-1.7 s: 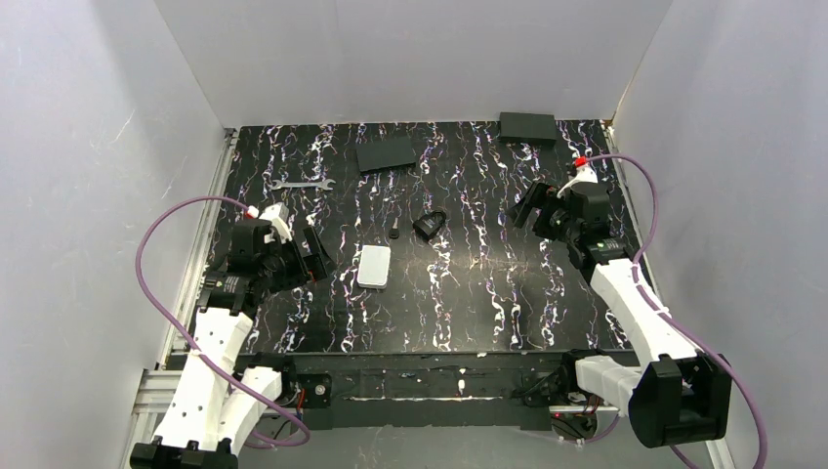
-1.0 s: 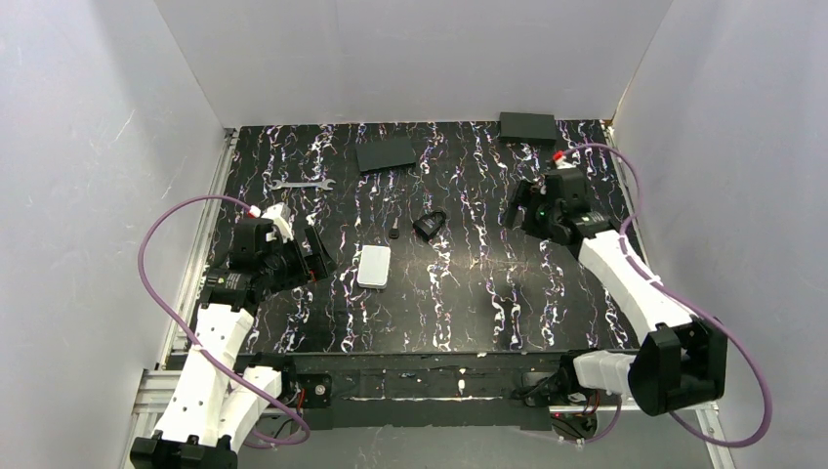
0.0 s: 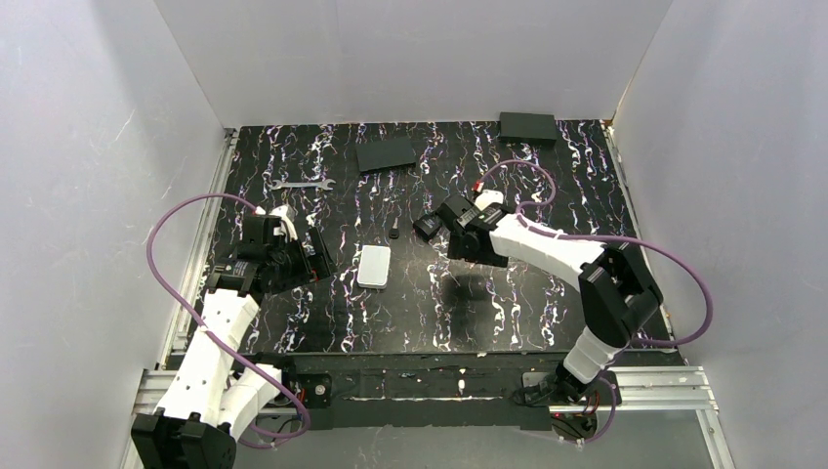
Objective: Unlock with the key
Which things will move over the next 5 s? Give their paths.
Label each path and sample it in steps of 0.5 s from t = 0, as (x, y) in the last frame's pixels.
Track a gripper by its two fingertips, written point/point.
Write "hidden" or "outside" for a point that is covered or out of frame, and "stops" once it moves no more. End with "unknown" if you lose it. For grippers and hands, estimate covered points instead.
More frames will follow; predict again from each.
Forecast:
small silver key: (474, 269) (474, 269) (474, 269) (474, 269) (474, 269) (473, 269) (467, 261) (459, 250) (456, 238) stops
robot's left gripper: (303, 280)/(337, 271) (301, 281)/(334, 272) (300, 281)/(334, 272) (299, 281)/(333, 272) (299, 281)/(333, 272) (304, 280)/(336, 272) (353, 274)/(374, 270) (405, 261)/(420, 260) (426, 249)/(441, 253) (445, 244)/(458, 249) (451, 243)/(463, 248)
robot's right gripper: (463, 256)/(496, 262) (476, 248)/(498, 253) (470, 254)/(485, 257) (471, 255)/(478, 256) (481, 260)/(481, 260) (480, 263)/(480, 263) (474, 251)/(474, 251) (455, 248)/(455, 248) (461, 231)/(461, 231) stops

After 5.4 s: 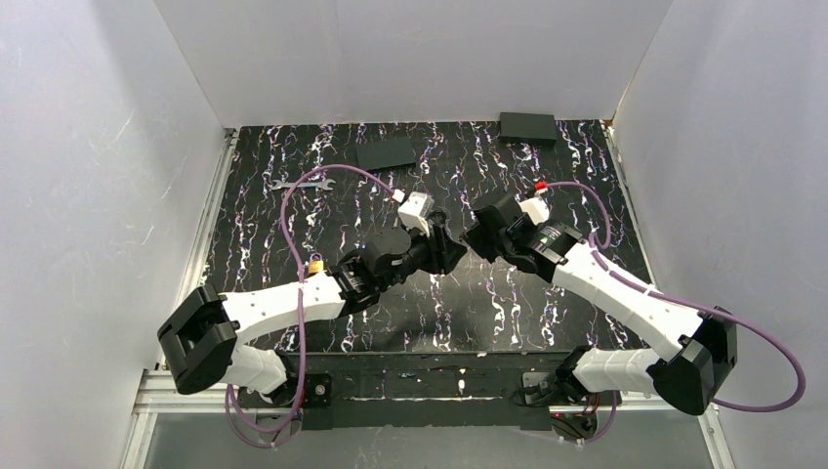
small silver key: (462, 240) (463, 237) (465, 232) (450, 236) (423, 278) (404, 298) (396, 304) (393, 306) (392, 307) (396, 303) (400, 298)
robot's left gripper: (452, 242)/(463, 247) (460, 245)/(460, 245) (456, 242)/(456, 242) (424, 264)/(424, 264) (386, 313)/(386, 313) (388, 319)/(388, 319) (392, 311)/(392, 311) (393, 309)/(393, 309) (392, 310)/(392, 310) (349, 278)/(381, 296) (309, 271)/(349, 276)
robot's right gripper: (465, 235)/(465, 235) (467, 233)/(467, 233) (465, 226)/(474, 238) (458, 226)/(480, 221) (418, 284)/(422, 263) (406, 295)/(404, 283) (400, 301)/(397, 292) (396, 306)/(394, 300) (396, 305)/(396, 305) (402, 299)/(402, 299) (409, 295)/(409, 295)

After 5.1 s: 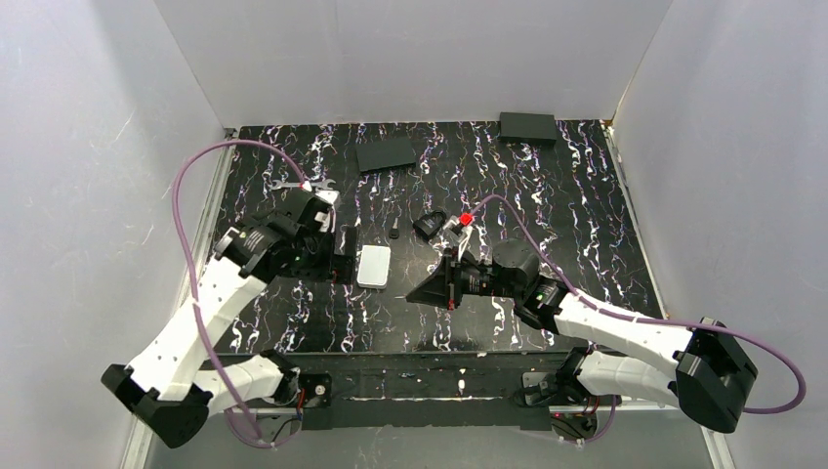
brass padlock: hidden hidden (316, 264) (316, 264) (316, 264) (319, 263) (336, 257) (357, 250) (369, 243) (373, 232) (370, 211)
small silver key: (401, 297) (415, 293) (430, 289) (435, 292) (436, 293) (439, 285) (445, 265) (448, 257) (440, 259) (422, 256) (400, 242)
robot's left gripper: (313, 271)/(353, 278) (299, 269)/(337, 268) (300, 267)/(330, 267) (303, 266)/(327, 265) (312, 272)/(323, 271) (316, 273)/(327, 271) (336, 262)/(346, 256) (363, 259)/(370, 250) (372, 251)/(376, 241) (374, 243)/(378, 233) (370, 207)/(372, 200)
robot's right gripper: (408, 295)/(408, 295) (425, 291)/(425, 291) (434, 289)/(434, 289) (442, 291)/(442, 291) (442, 292)/(442, 292) (443, 286)/(443, 286) (452, 261)/(452, 261) (457, 258)/(457, 258) (446, 257)/(446, 257) (428, 259)/(428, 259) (396, 242)/(396, 242)

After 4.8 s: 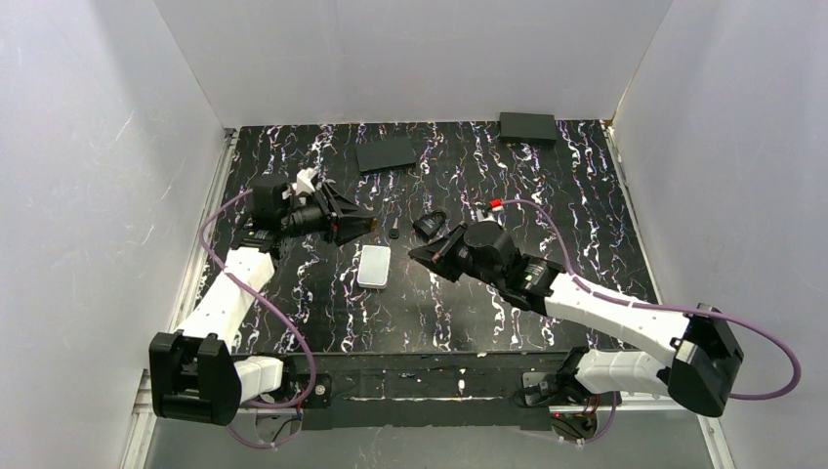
brass padlock: (373, 222) (364, 189) (356, 156) (354, 145) stops
small silver key: (406, 253) (389, 219) (371, 186) (365, 172) (364, 167) (362, 162) stops
robot's left gripper: (372, 227)/(374, 218) (367, 188)/(367, 182) (362, 158)/(360, 154) (359, 144)/(355, 143) (360, 149)/(357, 148) stops
robot's right gripper: (412, 253)/(412, 253) (386, 226)/(386, 226) (370, 189)/(370, 189) (372, 171)/(372, 171) (370, 166)/(369, 166) stops

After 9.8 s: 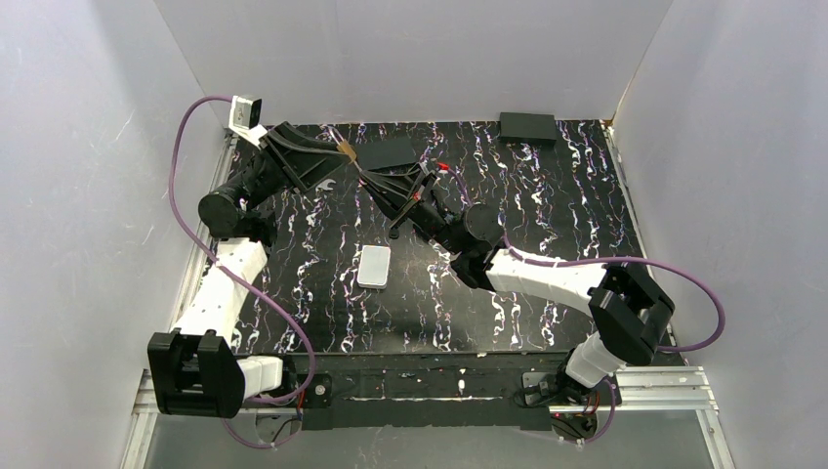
brass padlock: (344, 146) (343, 146) (341, 145) (340, 145) (338, 145) (334, 141) (336, 139) (338, 146) (334, 146) (331, 139) (326, 153)
small silver key: (357, 166) (355, 165) (353, 165) (352, 165) (350, 165) (347, 161) (347, 160) (348, 164) (343, 163) (342, 159) hidden
robot's left gripper: (351, 151)/(349, 158) (351, 152)/(349, 158) (349, 151)/(347, 157) (348, 152)/(346, 158) (345, 157)/(344, 163) (341, 143)/(340, 153) (346, 144)/(344, 158) (349, 156)/(348, 166) (342, 150)/(342, 159) (344, 147)/(344, 157) (354, 170)/(354, 194)
robot's right gripper: (362, 175)/(362, 175) (360, 174)/(360, 174) (356, 172)/(355, 172) (355, 172)/(355, 172) (354, 175)/(354, 175) (348, 164)/(348, 164) (348, 163)/(348, 163) (349, 171)/(349, 171) (341, 162)/(341, 162) (342, 160)/(342, 160) (334, 174)/(334, 174)

